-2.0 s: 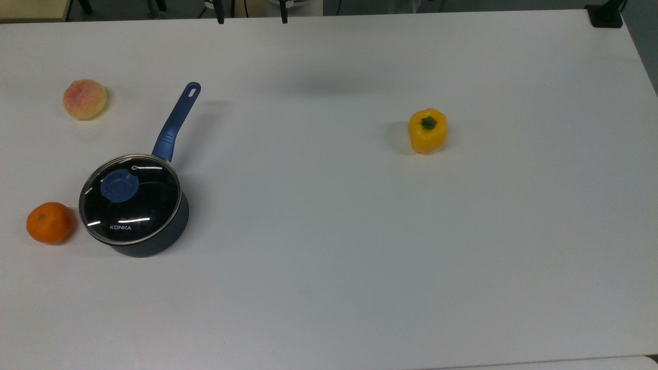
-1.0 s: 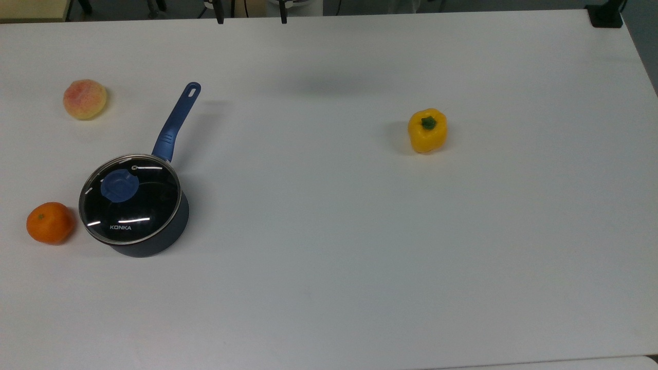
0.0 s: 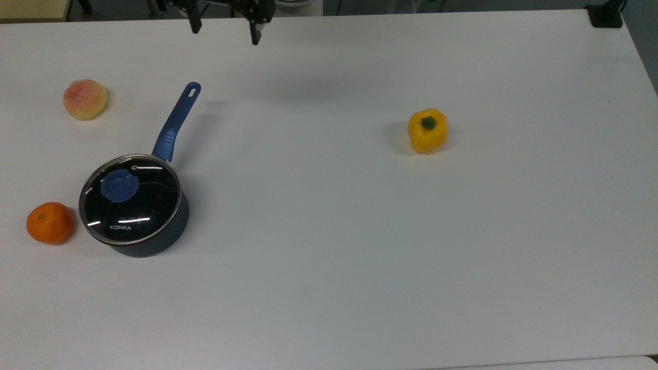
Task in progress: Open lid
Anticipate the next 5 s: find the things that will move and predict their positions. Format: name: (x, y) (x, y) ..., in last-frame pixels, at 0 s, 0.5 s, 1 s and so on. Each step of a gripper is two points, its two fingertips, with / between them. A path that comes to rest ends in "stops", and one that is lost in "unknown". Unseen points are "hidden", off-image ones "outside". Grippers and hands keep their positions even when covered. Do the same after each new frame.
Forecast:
gripper: (199, 31)/(253, 41) (138, 57)/(189, 74) (92, 106)/(138, 127) (87, 149)/(130, 172) (92, 175)/(134, 198) (90, 175)/(133, 199) (84, 175)/(128, 198) (85, 174)/(129, 198) (90, 174)/(131, 199) (97, 175)/(136, 200) (104, 175)/(142, 201)

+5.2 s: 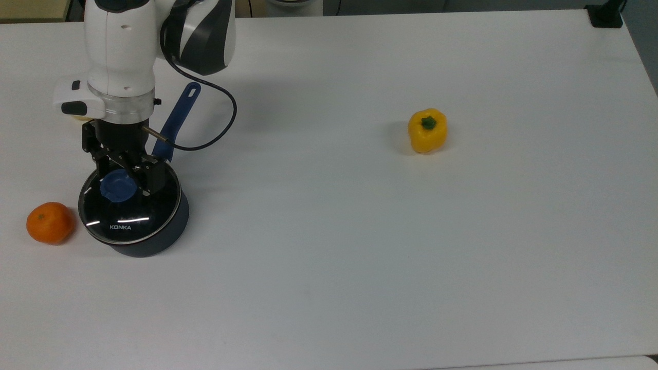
glass lid with blue knob: (130, 198) (128, 197) (122, 194) (116, 175) (143, 139) (203, 92) (260, 50) (282, 44) (285, 69) (286, 88) (287, 101)
gripper: (105, 176)/(142, 201) (111, 184)/(135, 200) (111, 185)/(132, 199) (102, 170)/(123, 184) (124, 128)/(147, 142) (194, 80)/(219, 90) (255, 34)/(280, 36) (270, 34)/(292, 30) (275, 64)/(296, 60) (276, 88)/(295, 85) (273, 91)/(299, 89)

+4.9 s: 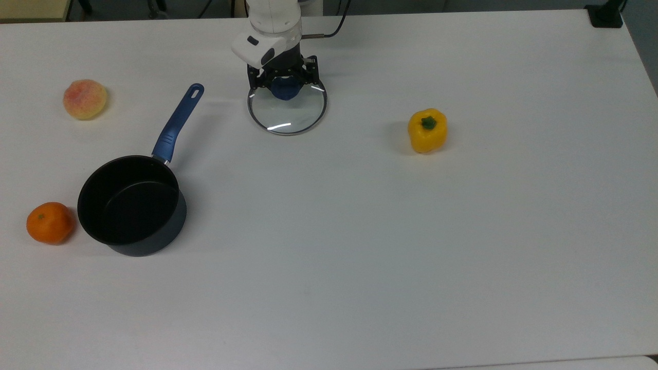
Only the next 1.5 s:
gripper: (276, 95)/(297, 93) (260, 61)/(305, 59) outside (230, 10)/(288, 6)

